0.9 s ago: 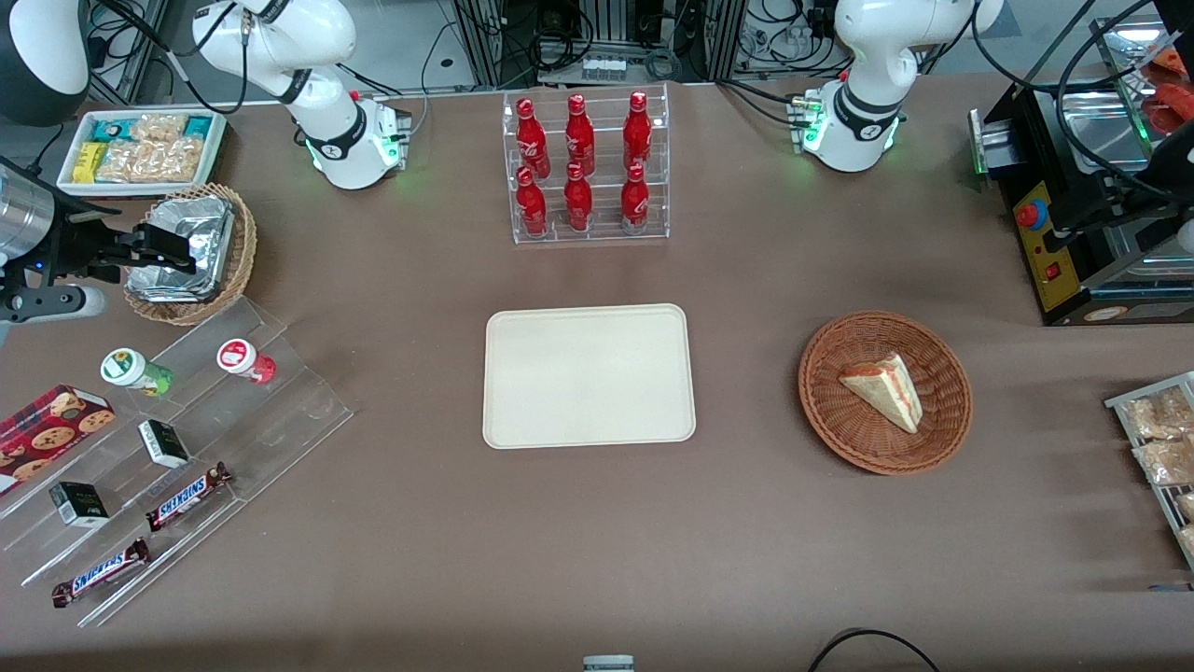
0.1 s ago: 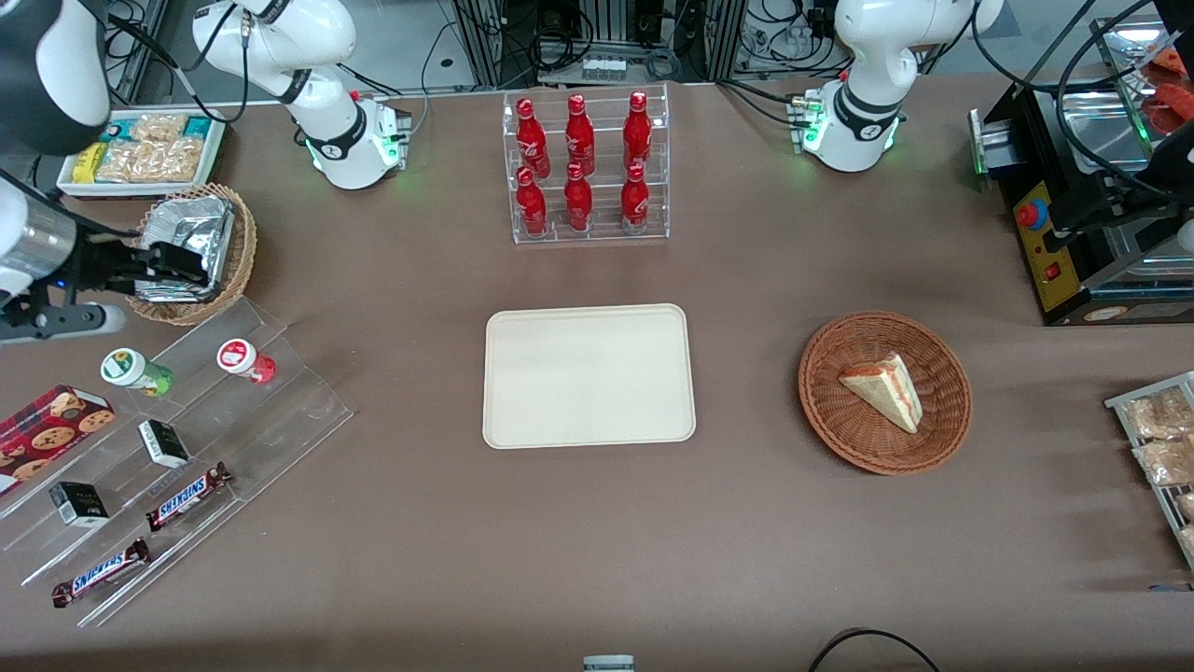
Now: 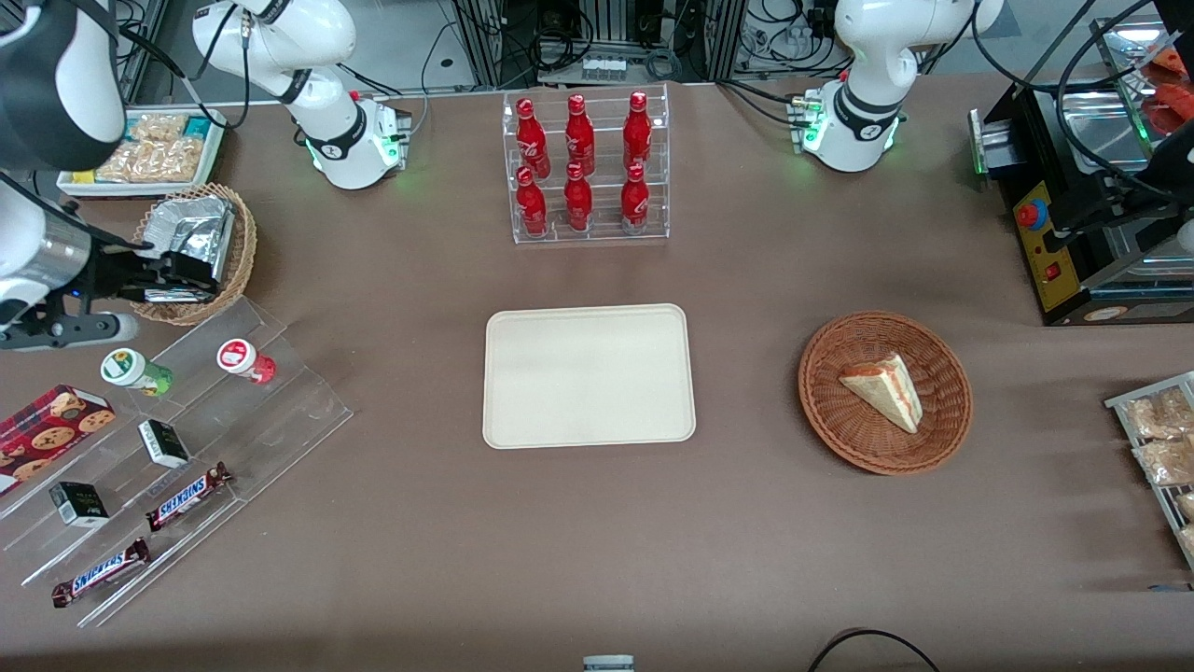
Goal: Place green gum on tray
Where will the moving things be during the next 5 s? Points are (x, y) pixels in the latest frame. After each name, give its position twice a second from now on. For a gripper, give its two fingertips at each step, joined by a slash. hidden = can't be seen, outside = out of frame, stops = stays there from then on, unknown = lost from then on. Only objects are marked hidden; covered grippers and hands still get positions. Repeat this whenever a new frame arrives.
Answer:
green gum bottle with white lid: (134, 371) (134, 371) (134, 371) (134, 371) (134, 371) (134, 371) (134, 371) (132, 373) (131, 374) (165, 370) (256, 368)
gripper: (147, 296)/(213, 288) (147, 312)/(208, 295) (114, 320)/(170, 288) (105, 347)/(155, 306) (96, 367)/(145, 323) (90, 380)/(138, 338) (97, 389)/(144, 348) (116, 385)/(147, 357) (93, 384)/(123, 357) (137, 381)/(168, 354) (245, 372)/(278, 352)

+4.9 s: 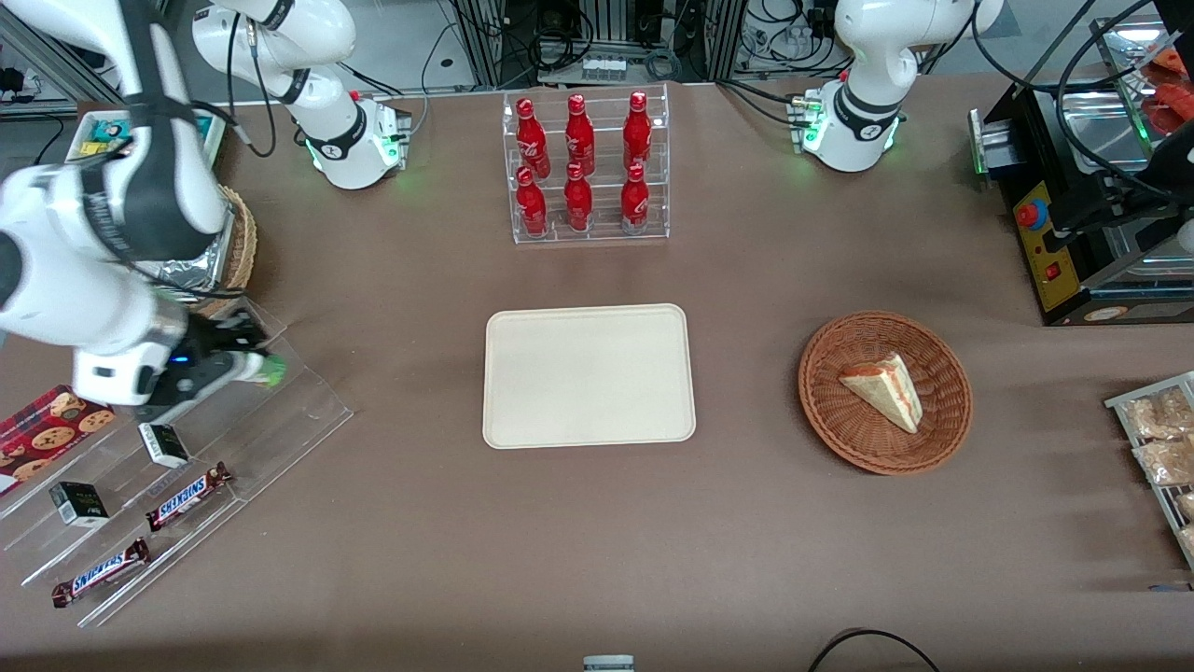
green gum bottle with white lid: (256, 368) hidden hidden hidden hidden hidden hidden hidden hidden hidden (584, 370)
gripper: (230, 374)/(262, 353) (346, 363)/(382, 351) (462, 379)/(498, 375) (539, 381)/(572, 379) (560, 370)/(593, 369) (571, 374)/(602, 371) (570, 372)/(600, 370) (566, 371)/(602, 368) (559, 371)/(608, 366) (560, 371)/(609, 365) (537, 347)/(591, 339)

